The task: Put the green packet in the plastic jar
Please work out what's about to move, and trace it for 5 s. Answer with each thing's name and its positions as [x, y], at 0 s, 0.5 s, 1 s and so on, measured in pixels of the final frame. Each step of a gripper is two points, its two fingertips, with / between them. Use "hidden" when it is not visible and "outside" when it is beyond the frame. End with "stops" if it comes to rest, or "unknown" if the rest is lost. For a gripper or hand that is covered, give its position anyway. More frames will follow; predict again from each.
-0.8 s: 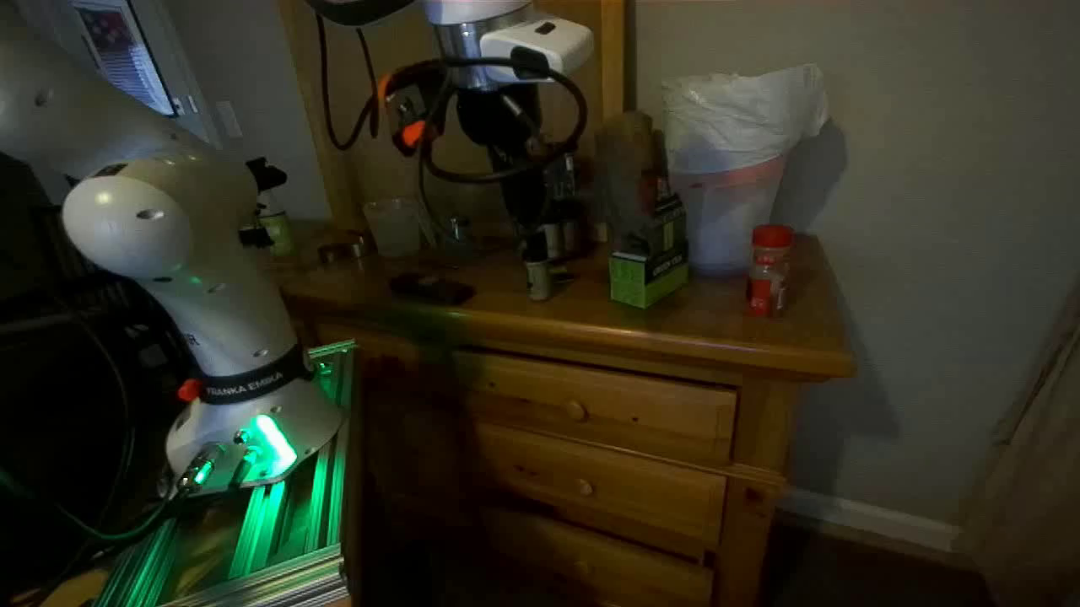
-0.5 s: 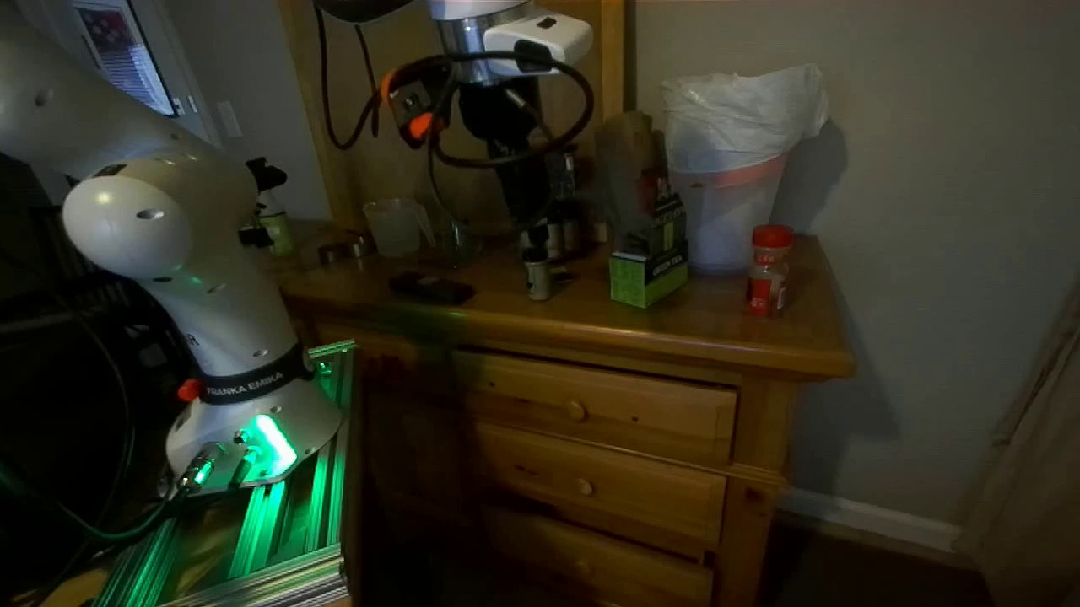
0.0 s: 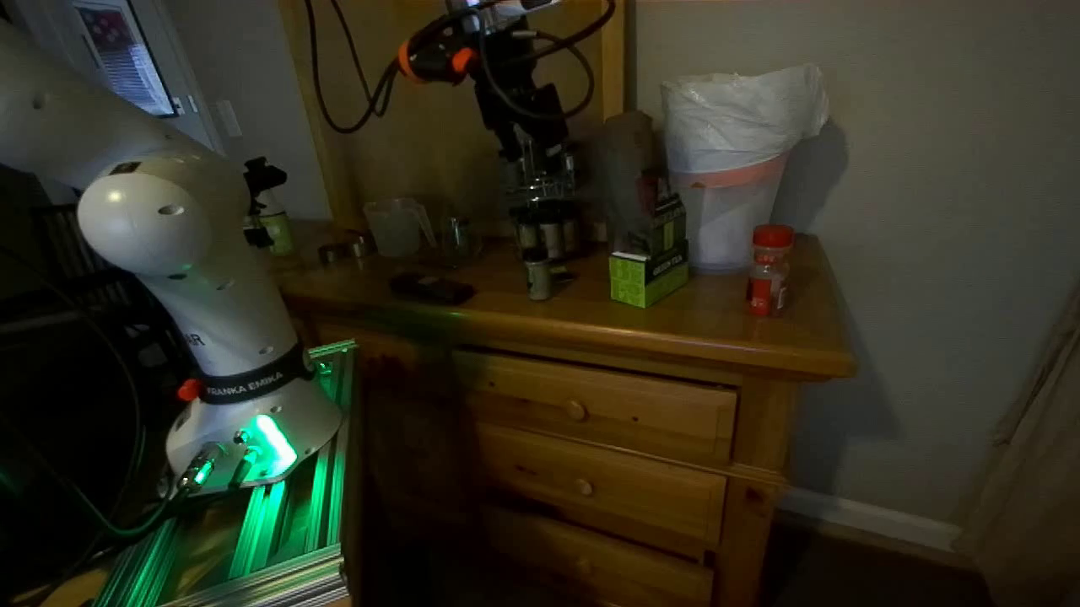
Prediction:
small green packet: [562, 277] [562, 277] [562, 277] [562, 277] [562, 277] [562, 277] [563, 277] [567, 276] [568, 269] [557, 248] [530, 203]
gripper: [555, 172]/[519, 161] [523, 147]/[481, 147] [532, 203]/[489, 200] [557, 249]/[515, 245] [572, 250]/[530, 247] [564, 278]/[522, 274] [581, 274]/[542, 275] [575, 274]/[557, 275] [562, 276]/[559, 276] [549, 243]/[546, 243] [524, 202]/[522, 202]

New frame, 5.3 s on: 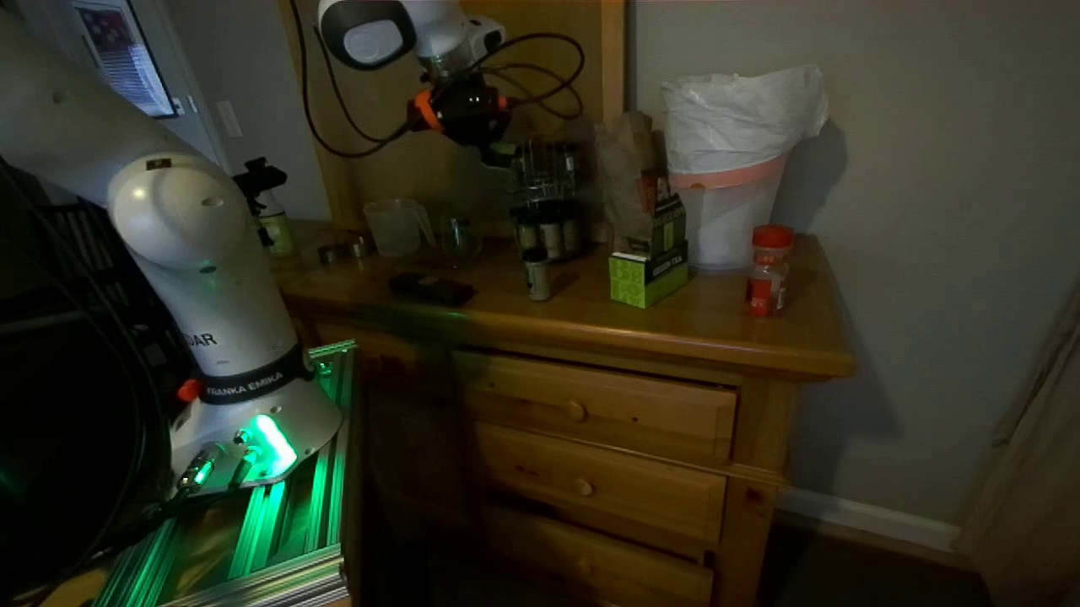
small green packet: [498, 158] [447, 131] [415, 147] [407, 152] [398, 158] [390, 166] [395, 204] [400, 242] stops
gripper: [493, 159]/[490, 159] [440, 130]/[438, 131] [408, 148]/[406, 148] [383, 163]/[381, 163] [399, 157]/[397, 157] [384, 165]/[382, 165] [381, 174]/[367, 173] [390, 167]/[358, 166] [391, 169]/[356, 166] [391, 169]/[356, 166] [389, 185]/[355, 186]

